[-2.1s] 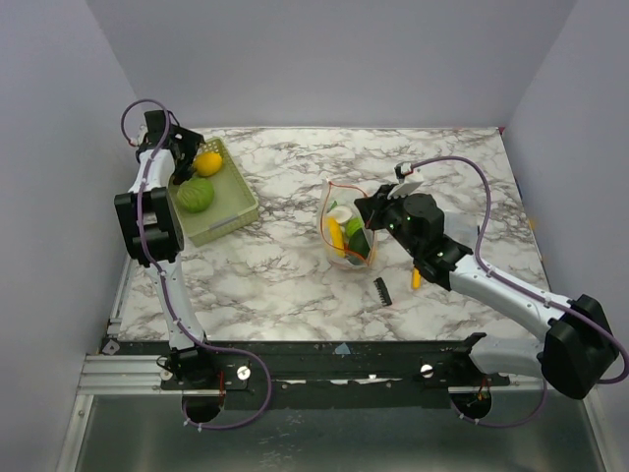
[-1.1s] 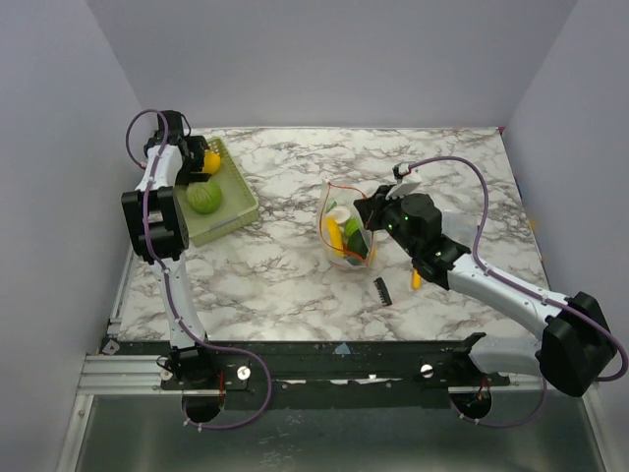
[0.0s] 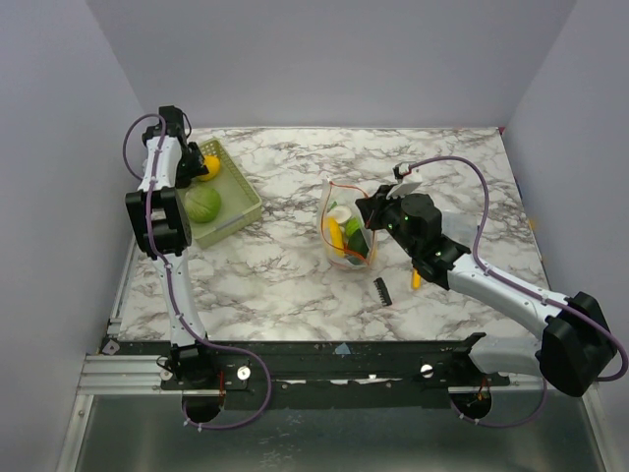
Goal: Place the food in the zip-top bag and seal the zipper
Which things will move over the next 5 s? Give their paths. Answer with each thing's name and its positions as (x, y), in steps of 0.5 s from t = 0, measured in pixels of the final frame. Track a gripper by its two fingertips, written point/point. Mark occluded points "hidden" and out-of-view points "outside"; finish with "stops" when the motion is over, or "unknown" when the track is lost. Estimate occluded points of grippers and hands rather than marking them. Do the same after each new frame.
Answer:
yellow lemon: (206, 167) (205, 171) (204, 176) (201, 181) (198, 182) (202, 182) (207, 181) hidden hidden hidden (199, 181)
light green plastic basket: (211, 195) (211, 200) (210, 207) (207, 212) (207, 212) (206, 211) (206, 209) stops
green cabbage: (201, 204) (197, 210) (196, 219) (192, 222) (190, 220) (191, 217) (193, 213) stops
robot's left gripper: (206, 173)/(202, 163) (210, 175)/(210, 175) (218, 200)/(218, 200) (194, 194)/(203, 183) (174, 174)/(197, 167) (184, 174)/(205, 174) (193, 176)/(218, 182) (196, 176)/(216, 184) (202, 174)/(209, 177) (216, 190)/(217, 190) (191, 191)/(221, 191)

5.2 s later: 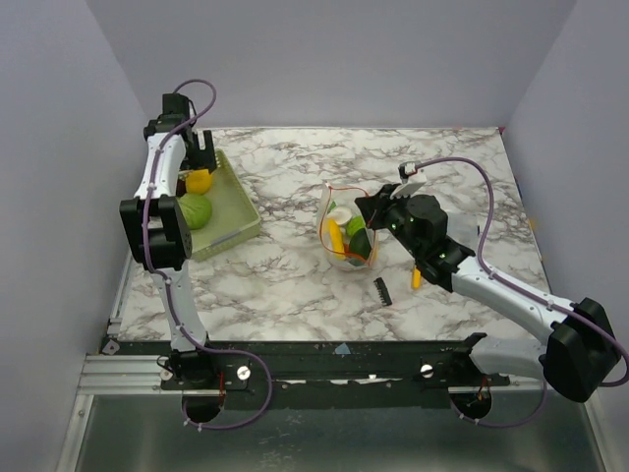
yellow lemon: (199, 181) (203, 180) (204, 180) (200, 178) (242, 175) (313, 191) (339, 225) (337, 229) (335, 226) (321, 225) (307, 226)
clear zip-top bag with food: (346, 228) (346, 228) (346, 228) (346, 228) (345, 228) (345, 229) (347, 230) (348, 230) (346, 230) (328, 232) (311, 236)
robot's left gripper: (177, 176)/(209, 172) (191, 184)/(217, 172) (195, 188)/(216, 176) (193, 192)/(215, 180) (201, 175)/(226, 164) (309, 196)/(329, 205) (328, 212)/(349, 228) (320, 208)/(337, 220) (311, 227)/(325, 229) (315, 221)/(315, 221) (288, 218)/(288, 218)
robot's right gripper: (357, 198)/(357, 198) (357, 199)/(357, 199) (356, 200)/(356, 200) (356, 199)/(356, 199) (353, 201)/(353, 201) (351, 202)/(351, 202) (351, 202)/(351, 202) (350, 197)/(350, 197) (345, 202)/(345, 202) (329, 197)/(329, 197) (320, 208)/(320, 208)

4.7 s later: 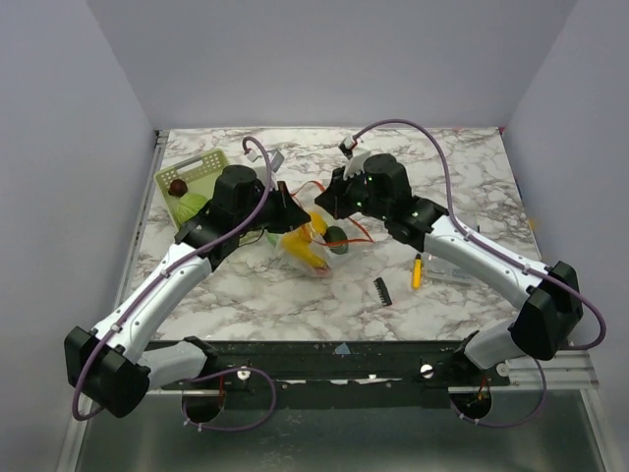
yellow lemon: (313, 224) (305, 229) (304, 234) (298, 237) (293, 239) (300, 232) (300, 233) (299, 236) (306, 240) (303, 237) (301, 238)
clear zip-top bag with food: (316, 233) (309, 237) (306, 239) (304, 243) (302, 246) (304, 243) (310, 245) (311, 249) (312, 254) stops
robot's left gripper: (309, 216)/(309, 216) (291, 215)/(291, 215) (295, 211)/(295, 211) (295, 215)/(295, 215) (295, 213)/(295, 213) (263, 210)/(281, 203) (266, 198)/(280, 200) (281, 204)/(283, 205) (285, 208)/(285, 208) stops
robot's right gripper: (316, 200)/(316, 200) (316, 213)/(316, 213) (296, 228)/(305, 220) (285, 236)/(309, 217) (294, 222)/(303, 215) (306, 216)/(306, 216) (302, 225)/(302, 225) (302, 230)/(302, 230) (293, 232)/(303, 217) (293, 220)/(302, 208) (283, 206)/(287, 203)

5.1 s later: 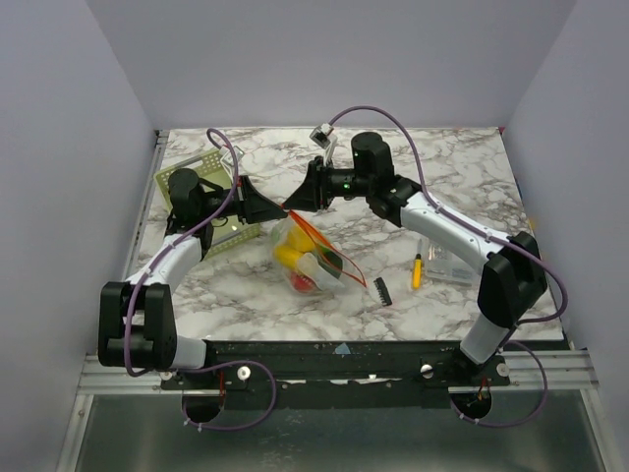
yellow lemon: (301, 238) (300, 238) (300, 238) (300, 238) (299, 238) (299, 236) (291, 229) (286, 226) (285, 222) (299, 210) (327, 187)
clear zip-top bag with food: (313, 256) (312, 256) (312, 256) (312, 256) (311, 256) (309, 253) (301, 245) (297, 244) (294, 242) (304, 225) (330, 197)
robot's left gripper: (288, 212)/(288, 212) (288, 213)/(288, 213) (288, 213)/(288, 213) (288, 213)/(288, 213) (288, 213)/(288, 213) (281, 209)/(281, 209) (266, 200)/(266, 200) (260, 199)/(260, 199) (258, 199)/(258, 199) (273, 176)/(273, 176) (321, 142)/(321, 142)
robot's right gripper: (283, 206)/(286, 203) (282, 208)/(284, 206) (282, 210)/(284, 206) (282, 210)/(284, 207) (285, 210)/(285, 210) (292, 217)/(292, 217) (313, 234)/(313, 234) (337, 255)/(337, 255) (347, 263)/(352, 260) (359, 240)/(379, 236) (375, 234)/(397, 233)

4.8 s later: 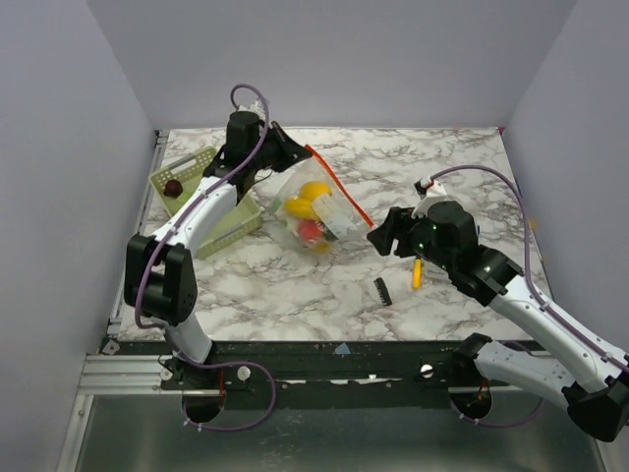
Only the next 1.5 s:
yellow lemon: (316, 193) (350, 176) (367, 172) (367, 172)
clear zip-top bag with food: (319, 203) (351, 185) (366, 188) (366, 188)
robot's left gripper: (309, 151)/(309, 151) (331, 129)/(339, 122) (302, 129)/(324, 124) (233, 161)/(266, 183)
robot's right gripper: (369, 233)/(391, 231) (391, 235)/(415, 234) (406, 226)/(436, 227) (450, 218)/(483, 220)

